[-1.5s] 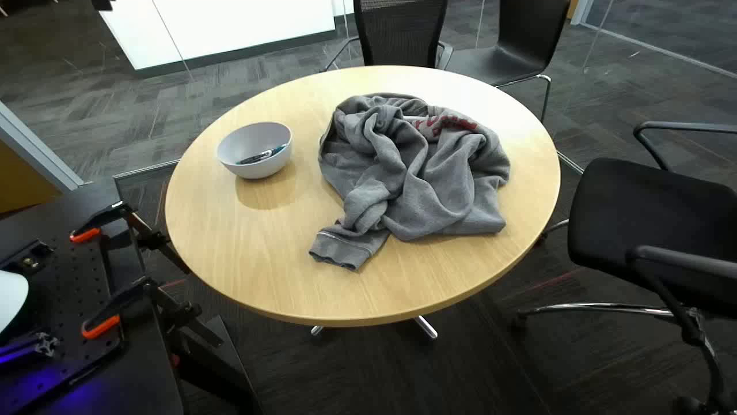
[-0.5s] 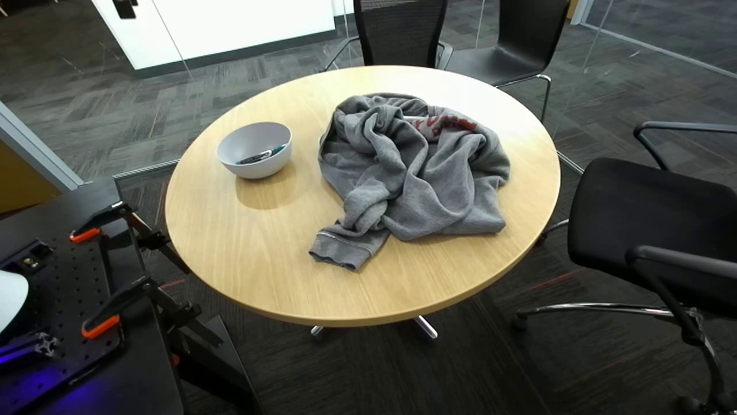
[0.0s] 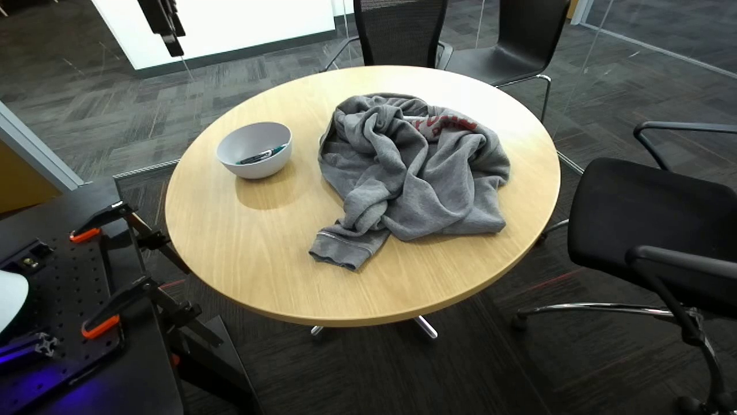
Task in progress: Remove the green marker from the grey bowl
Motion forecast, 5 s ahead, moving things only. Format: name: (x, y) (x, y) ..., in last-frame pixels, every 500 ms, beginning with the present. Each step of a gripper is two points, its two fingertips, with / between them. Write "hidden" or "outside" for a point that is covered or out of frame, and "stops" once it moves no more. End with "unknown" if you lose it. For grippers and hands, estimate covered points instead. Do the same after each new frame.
green marker: (261, 156) (261, 156) (261, 156) (261, 156) (261, 156) (261, 156) (261, 155) (261, 154) (258, 152) (251, 137) (249, 115)
gripper: (181, 56)/(182, 37) (202, 99)/(206, 82) (215, 122)/(220, 104) (218, 125)/(224, 107) (244, 149)/(244, 132) (256, 157)/(255, 143) (261, 158)/(261, 154) (263, 157)/(263, 153) (257, 154)/(257, 151) (247, 140)/(247, 137) (247, 116)/(247, 114)

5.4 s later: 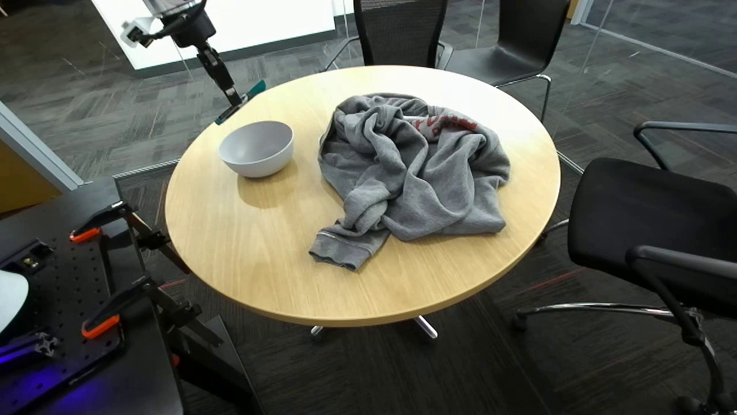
green marker: (241, 103) (223, 99) (214, 108) (204, 118) (204, 121) (205, 123) (210, 123) (222, 130) (228, 133) (222, 134) (220, 135)
gripper: (238, 103)/(236, 102) (222, 99)/(219, 99) (210, 101)/(205, 101) (205, 117)/(199, 117) (205, 122)/(199, 122) (205, 121)/(199, 121) (211, 122)/(206, 122) (223, 130)/(218, 130) (230, 133)/(225, 133) (235, 132)/(221, 131) (240, 128)/(214, 127)

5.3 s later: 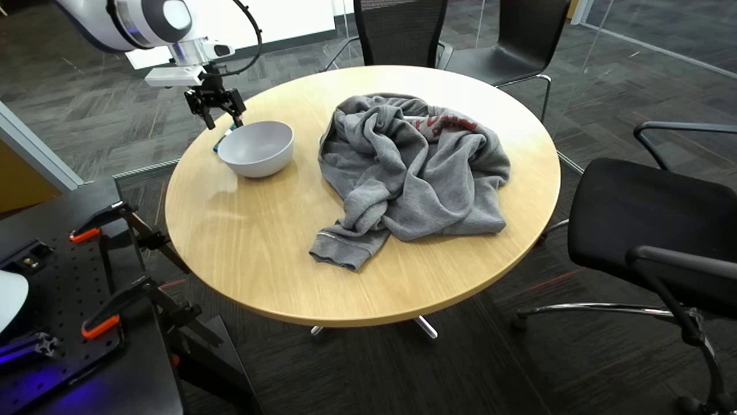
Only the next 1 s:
gripper: (240, 128)/(214, 128) (232, 116)/(205, 117) (218, 91)/(190, 96)

